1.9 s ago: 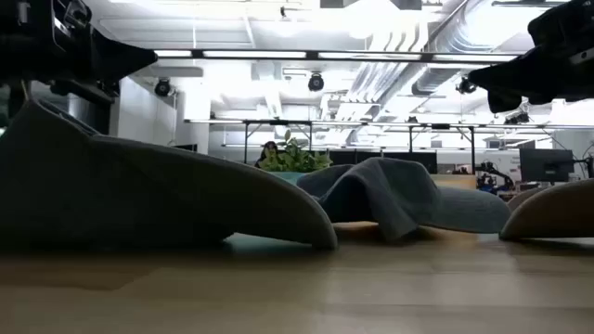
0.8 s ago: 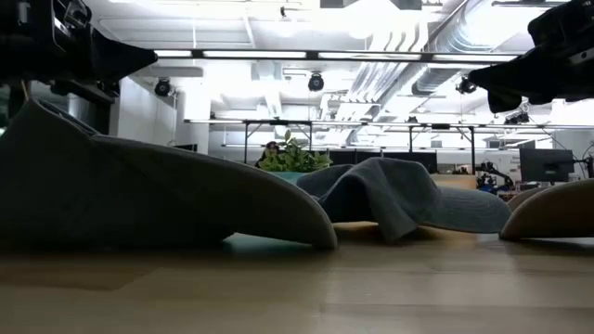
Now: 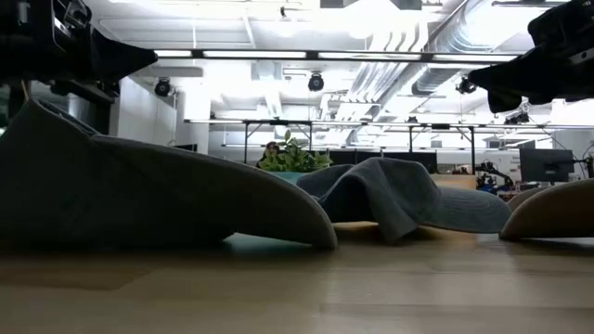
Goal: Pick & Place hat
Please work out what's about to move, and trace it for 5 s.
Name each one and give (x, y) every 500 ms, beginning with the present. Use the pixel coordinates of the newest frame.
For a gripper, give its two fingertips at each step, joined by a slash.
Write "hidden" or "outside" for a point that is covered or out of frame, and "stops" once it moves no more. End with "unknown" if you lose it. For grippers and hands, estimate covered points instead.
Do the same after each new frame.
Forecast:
robot's left gripper: (155, 56)/(155, 56) (155, 56)/(155, 56) (155, 56)/(155, 56) (155, 57)/(155, 57) (154, 56)/(154, 56) (154, 57)/(154, 57) (156, 60)/(156, 60) (152, 62)/(152, 60) (150, 62)/(142, 46) stops

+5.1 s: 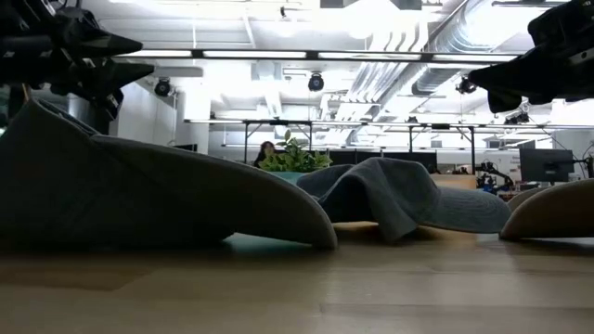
robot's left gripper: (150, 67)/(140, 48) (136, 62)/(120, 24) (121, 65)/(112, 27) (117, 88)/(123, 55) (93, 126)/(101, 101) (87, 141)/(105, 111) (67, 184)/(100, 164) (58, 191)/(87, 180) (65, 188)/(78, 183) (71, 187)/(82, 182) (69, 196)/(86, 191)

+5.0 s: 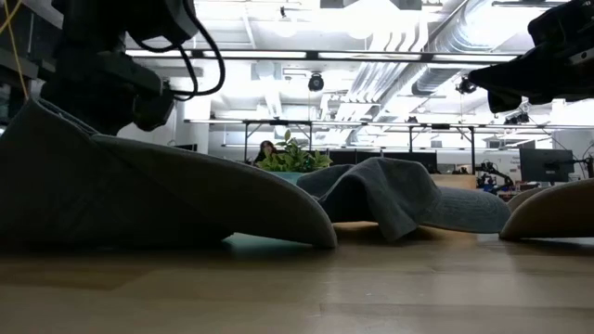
beige baseball cap: hidden hidden hidden hidden hidden hidden (84, 71) (125, 45) (169, 62) (211, 84) (226, 90)
robot's left gripper: (69, 196)/(86, 191) (67, 206)/(84, 203) (61, 215)/(74, 214) (41, 210)/(41, 210) (60, 189)/(60, 189) (93, 116)/(93, 116) (139, 46)/(139, 46) (181, 7)/(181, 7) (208, 37)/(208, 37) (237, 63)/(237, 63) (249, 69)/(249, 69)

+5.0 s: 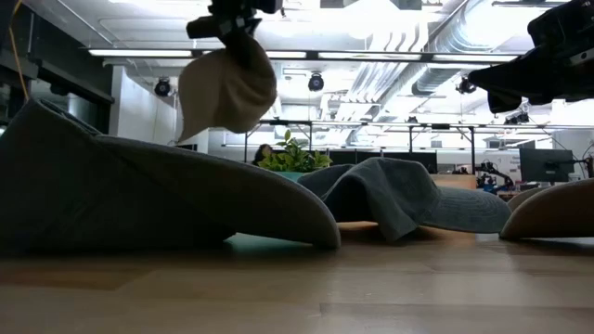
beige baseball cap: (226, 90) (226, 98) (226, 116) (225, 138) (225, 157) (226, 174) hidden hidden hidden hidden hidden
robot's left gripper: (249, 69)/(249, 69) (255, 74)/(255, 74) (254, 97)/(254, 97) (250, 122)/(250, 122) (252, 148)/(252, 148) (258, 152)/(243, 160) (264, 138)/(244, 152) (268, 131)/(253, 143) (262, 137)/(256, 139) (266, 109)/(268, 100) (262, 63)/(264, 46)

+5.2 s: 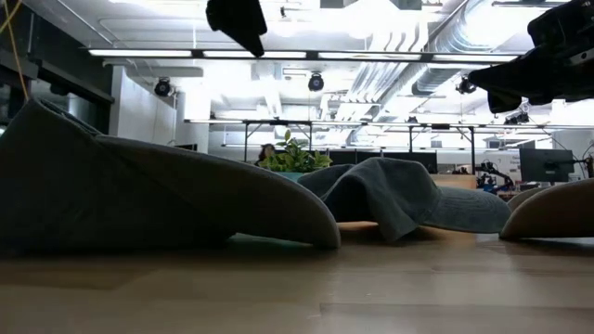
robot's left gripper: (261, 55)/(264, 37) (243, 79)/(252, 59) (210, 77)/(219, 53) (209, 76)/(216, 53) (208, 76)/(213, 53) (208, 75)/(211, 52) (206, 76)/(208, 53) (202, 79)/(203, 57) (203, 79)/(204, 57) (203, 79)/(203, 58) (200, 82)/(200, 61)
robot's right gripper: (470, 79)/(470, 79) (469, 79)/(469, 79) (472, 70)/(472, 70) (490, 46)/(490, 46) (576, 34)/(576, 34) outside outside outside outside outside outside

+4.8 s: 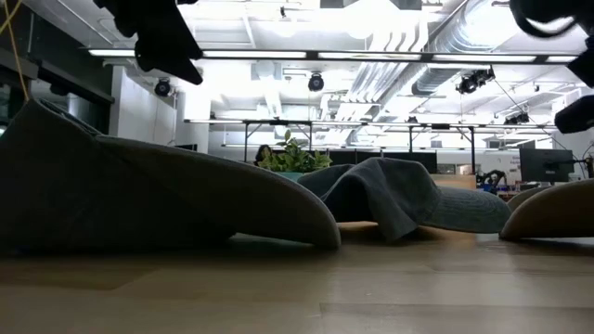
blue denim cap: (399, 198) (399, 198) (399, 198) (398, 198) (391, 198) (388, 198) stops
brown baseball cap: (561, 212) (561, 212) (561, 212) (560, 210) (555, 203) (553, 204) stops
khaki baseball cap: (548, 206) (547, 205) (547, 204) (545, 199) (537, 196) (533, 200) (528, 205) stops
robot's left gripper: (200, 81)/(201, 60) (200, 82)/(200, 61) (200, 82)/(200, 61) (199, 82)/(199, 61) (199, 82)/(199, 60) (199, 82)/(199, 61) (199, 82)/(199, 60) (199, 82)/(199, 60) (199, 82)/(199, 61) (199, 82)/(199, 61) (190, 89)/(189, 70)
robot's right gripper: outside outside outside outside (576, 128)/(576, 128) outside outside outside/(592, 174) (569, 150)/(544, 153) outside/(563, 163) outside/(583, 161)

